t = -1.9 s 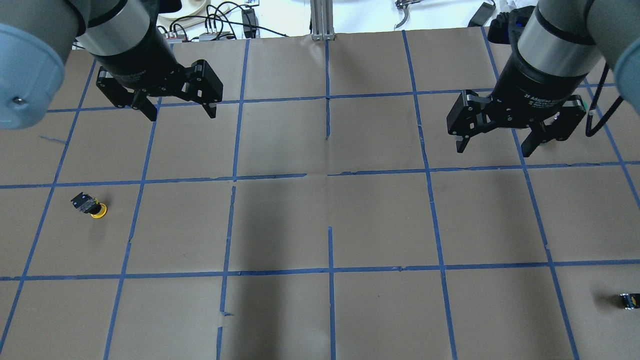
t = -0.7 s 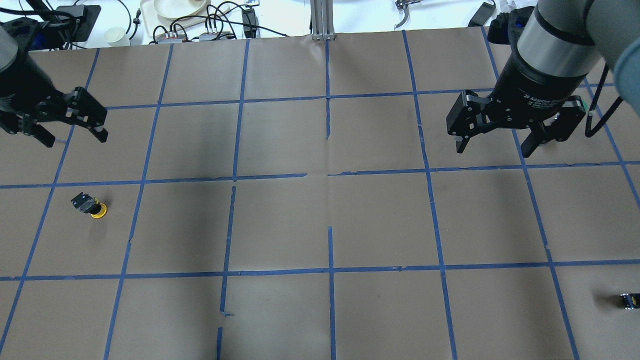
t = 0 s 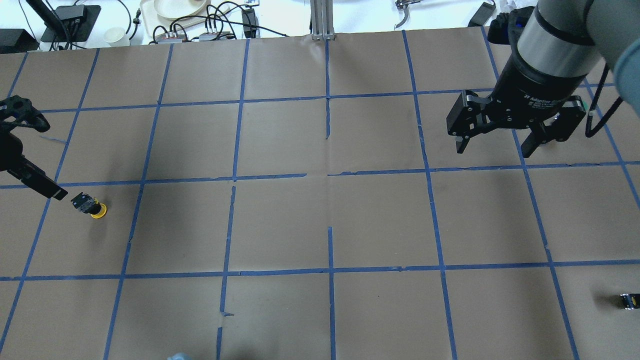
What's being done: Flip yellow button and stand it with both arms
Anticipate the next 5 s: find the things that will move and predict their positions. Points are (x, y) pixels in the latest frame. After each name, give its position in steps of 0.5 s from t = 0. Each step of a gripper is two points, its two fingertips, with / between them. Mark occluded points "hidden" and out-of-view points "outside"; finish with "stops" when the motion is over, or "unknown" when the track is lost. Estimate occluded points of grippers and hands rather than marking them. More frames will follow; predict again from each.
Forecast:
yellow push button with black base: (90, 206) (90, 206) (90, 206) (90, 204) (107, 195) (177, 176) (259, 154) (307, 142) (341, 124) (375, 106) (381, 103)
robot's left gripper: (37, 174)/(63, 194) (72, 179)/(84, 206) (82, 182)/(92, 209) (84, 189)/(90, 206) (99, 184)/(103, 194) (170, 168)/(173, 175) (249, 149)/(251, 153) (313, 139)/(311, 138) (357, 120)/(351, 117) (370, 104)/(365, 101) (371, 100)/(366, 97)
robot's right gripper: (462, 149)/(522, 153) (462, 148)/(522, 153) (462, 148)/(522, 153) (462, 150)/(522, 153) (464, 152)/(523, 153) (464, 148)/(523, 151) (460, 113)/(511, 137) (423, 78)/(459, 121) (402, 62)/(429, 110) (384, 61)/(410, 111) (380, 65)/(405, 113)

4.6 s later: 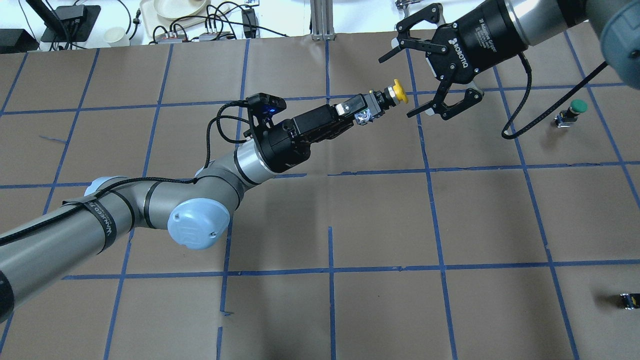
yellow push button with black base: (381, 103) (381, 103) (381, 102) (381, 102) (415, 95) (450, 88) (500, 101) (566, 139) (598, 164) (603, 180) (600, 190)
robot's left gripper: (371, 102)/(365, 99) (371, 100)/(366, 97) (371, 100)/(366, 98) (371, 100)/(366, 97) (370, 103)/(358, 96) (366, 111)/(358, 99) (324, 103)/(340, 86) (255, 103)/(292, 91) (156, 130)/(206, 128) (132, 137)/(184, 135) (130, 140)/(182, 137)
robot's right gripper: (382, 62)/(408, 112) (381, 64)/(405, 112) (383, 70)/(406, 115) (383, 83)/(396, 106) (386, 77)/(399, 101) (427, 60)/(441, 83) (504, 89)/(524, 102) (562, 129)/(584, 131) (600, 157)/(619, 155) (602, 171)/(620, 169) (596, 182)/(613, 181)

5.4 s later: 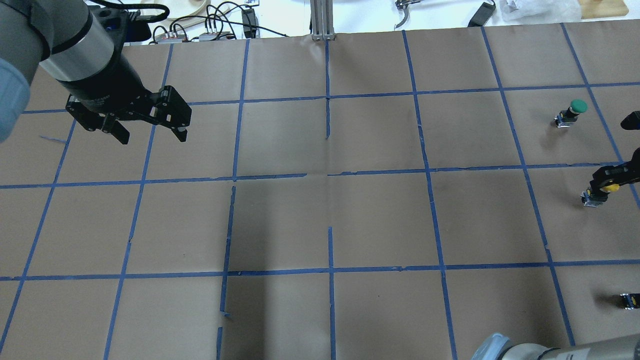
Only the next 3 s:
robot's right gripper: (596, 186)/(613, 184) (595, 187)/(612, 185) (591, 189)/(611, 187) (594, 186)/(631, 182) (612, 160)/outside (544, 138)/(601, 145) (467, 153)/(526, 159)

